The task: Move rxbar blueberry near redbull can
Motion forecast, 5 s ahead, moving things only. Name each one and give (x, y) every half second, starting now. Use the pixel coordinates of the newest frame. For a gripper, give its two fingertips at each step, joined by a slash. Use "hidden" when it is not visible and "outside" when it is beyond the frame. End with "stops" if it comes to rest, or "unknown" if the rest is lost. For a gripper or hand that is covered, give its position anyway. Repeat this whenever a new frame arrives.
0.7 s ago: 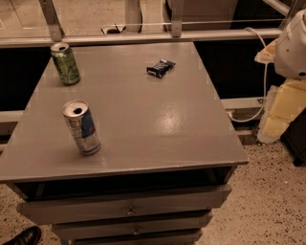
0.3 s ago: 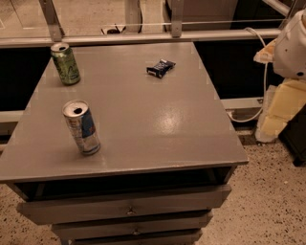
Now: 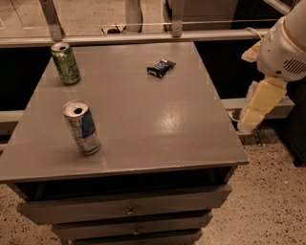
robot gripper: (244, 129)/(243, 56) (210, 110)/(221, 55) (196, 102)/(211, 56) (187, 98)/(204, 55) (169, 87)/(191, 51) (155, 87)/(179, 54) (148, 85)/(174, 54) (147, 79)/(167, 56) (153, 72)/(161, 61) (159, 69)/(161, 64) (158, 66)/(160, 62)

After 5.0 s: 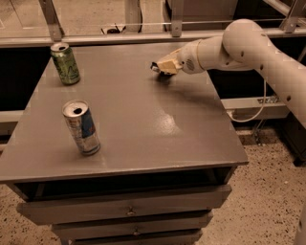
dark blue rxbar blueberry bar: (164, 67) (159, 77) (155, 92) (150, 105) (143, 114) (133, 119) (123, 124) (120, 126) (122, 128) (124, 129) (124, 129)
robot gripper: (158, 66)/(160, 62) (153, 76)/(155, 71) (149, 91)/(151, 86) (144, 106)/(146, 100) (138, 115)/(140, 110) (126, 120)/(128, 114) (115, 125)/(117, 119) (111, 127)/(113, 120) (115, 131)/(117, 114) (123, 139)/(126, 104) (137, 138)/(141, 95)

